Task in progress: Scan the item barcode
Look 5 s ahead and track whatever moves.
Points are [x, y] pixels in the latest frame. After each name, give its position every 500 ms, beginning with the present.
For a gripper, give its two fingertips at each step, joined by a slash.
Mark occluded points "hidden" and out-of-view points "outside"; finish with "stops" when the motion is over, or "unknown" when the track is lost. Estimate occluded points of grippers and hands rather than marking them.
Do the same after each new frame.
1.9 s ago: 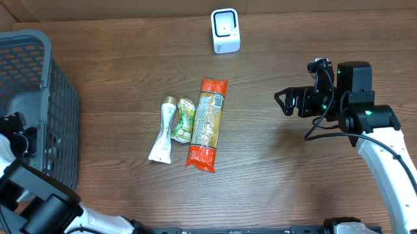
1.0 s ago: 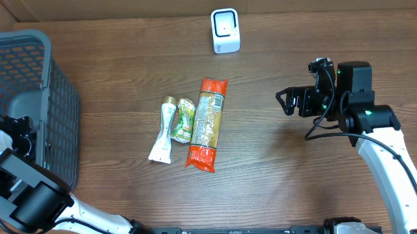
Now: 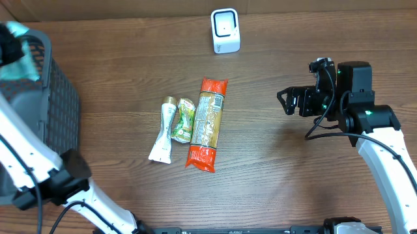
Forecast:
teal packet: [17, 53] [104, 49] [135, 91] [149, 112] stops
robot's left gripper: [16, 42]/[18, 42] [110, 44]/[111, 44] [146, 90]/[148, 90] [137, 111]/[164, 107] [131, 94]/[161, 88] [122, 71]/[157, 64] stops
robot's right gripper: [279, 96]/[307, 93] [279, 96]/[307, 93] [279, 96]/[307, 93] [279, 96]/[307, 93] [279, 96]/[307, 93] [271, 95]/[296, 91] [257, 98]/[280, 93] [222, 117]/[242, 117] [203, 126]/[225, 128] [203, 125]/[228, 129] [203, 120]/[222, 126]

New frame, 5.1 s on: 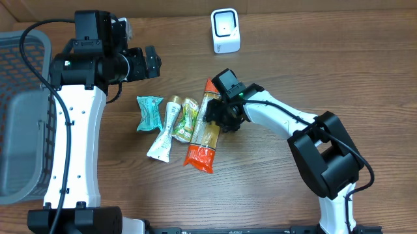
spaghetti pack with orange ends: [207, 125] [207, 124] [247, 123] [246, 123] [241, 124] [241, 124] [241, 124] [242, 101] [242, 81] [242, 74] [252, 55]
robot's right gripper: [205, 121]/[220, 126] [214, 124]/[215, 125] [255, 121]/[257, 121] [219, 139]/[237, 127] [235, 110]/[264, 100] [231, 129]/[253, 119] [241, 132]/[243, 131] [240, 108]/[242, 107] [237, 87]/[239, 86] [237, 85]/[239, 85] [244, 84]/[247, 83]

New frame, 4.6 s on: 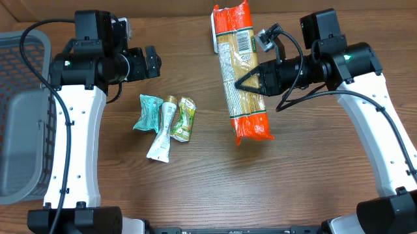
spaghetti pack with orange ends: [242, 73] [255, 50] [268, 27] [257, 20] [246, 15] [244, 19] [257, 24] [302, 51] [348, 79] [357, 109] [357, 115]
robot's right gripper: [238, 85]/[239, 84] [246, 81]/[249, 79] [265, 12]/[269, 10] [254, 13]/[257, 11] [253, 15]/[254, 12] [254, 19]/[255, 16] [258, 20]/[259, 18] [270, 18]/[272, 15] [350, 59]/[353, 62] [355, 96]/[354, 115] [327, 45]/[345, 71]

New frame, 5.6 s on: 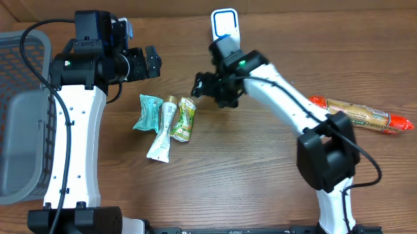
green snack packet: [184, 120] [187, 122] [200, 125] [208, 126] [208, 126] [214, 123] [224, 119] [240, 124] [237, 129] [229, 129] [227, 129]
robot's right gripper: [194, 95]/[219, 102] [182, 120]/[206, 123] [214, 121]/[237, 123] [210, 119]/[235, 122] [196, 127]/[221, 130] [207, 126]/[209, 126] [223, 117]/[225, 117] [241, 126]/[243, 126] [225, 132]/[245, 129] [211, 121]/[235, 116] [221, 112]/[247, 111]

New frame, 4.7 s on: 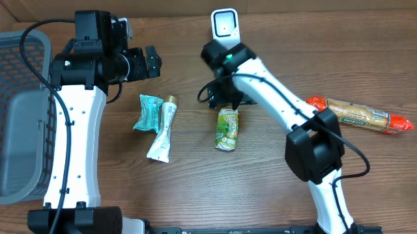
green snack packet: [227, 129] [226, 129] [223, 124] [220, 120] [220, 120] [220, 120] [220, 120] [233, 127] stops
robot's right gripper: [218, 107]/[246, 104] [223, 118]/[241, 116] [230, 117]/[230, 117] [217, 112]/[232, 116] [219, 85]/[232, 84] [215, 95]/[228, 94] [212, 102]/[220, 101] [241, 126]/[250, 125] [210, 144]/[215, 142] [213, 140]/[219, 136] [212, 138]/[221, 132]

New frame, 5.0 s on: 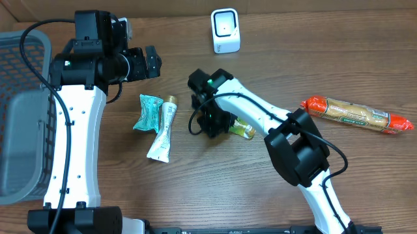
green snack packet: [234, 125] [242, 115] [242, 115] [242, 115] [242, 116] [261, 109] [254, 123] [251, 126] [248, 128] [243, 122] [237, 115]
robot's right gripper: [212, 138]/[221, 132] [229, 102]/[235, 102] [231, 98]/[258, 104] [232, 121]/[253, 128] [238, 126]/[240, 127] [264, 119]/[264, 119] [257, 129]/[263, 127] [228, 151]/[250, 140] [235, 109]/[259, 109] [248, 132]/[261, 138] [233, 114]/[254, 127]

